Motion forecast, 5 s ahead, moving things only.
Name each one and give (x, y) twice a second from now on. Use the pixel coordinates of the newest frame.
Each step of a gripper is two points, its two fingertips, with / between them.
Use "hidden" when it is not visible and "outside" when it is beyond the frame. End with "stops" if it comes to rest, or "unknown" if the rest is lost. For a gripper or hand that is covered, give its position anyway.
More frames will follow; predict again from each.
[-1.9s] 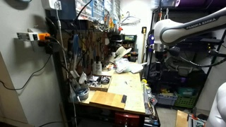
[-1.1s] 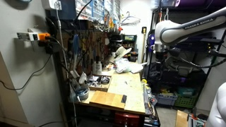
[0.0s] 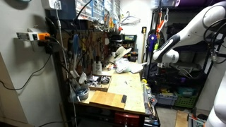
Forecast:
gripper: (163, 84)/(157, 85) (163, 86)/(156, 87) (160, 86)/(153, 86) (158, 89)/(150, 88) (155, 91)/(147, 89) (152, 92)/(148, 92) (150, 92)/(148, 92) (149, 92)/(149, 92) (150, 91)/(150, 91) (152, 91)/(149, 91) (154, 92)/(147, 91)

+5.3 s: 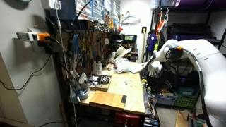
clear plastic tool package: (150, 96) (150, 96) (150, 96) (150, 96) (151, 96) (151, 95) (151, 93) (151, 90) (151, 88) (151, 82) (146, 75)
gripper: (153, 93)/(147, 92) (151, 93)/(149, 93) (150, 93)/(149, 93) (150, 93)/(150, 93) (150, 92)/(150, 92) (151, 91)/(151, 91) (152, 90)/(152, 90) (154, 88)/(154, 88) (151, 84)/(151, 84) (151, 78)/(151, 78) (146, 71)/(146, 71)

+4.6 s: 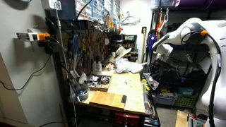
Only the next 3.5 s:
clear plastic tool package: (150, 81) (145, 74) (135, 72) (128, 73) (124, 76) (121, 81) (121, 84) (121, 85)
gripper: (151, 77)/(150, 77) (144, 70)/(144, 70) (135, 68)/(135, 68) (128, 67)/(128, 67) (124, 71)/(124, 71) (122, 76)/(122, 76) (123, 78)/(121, 78) (131, 76)/(125, 76)

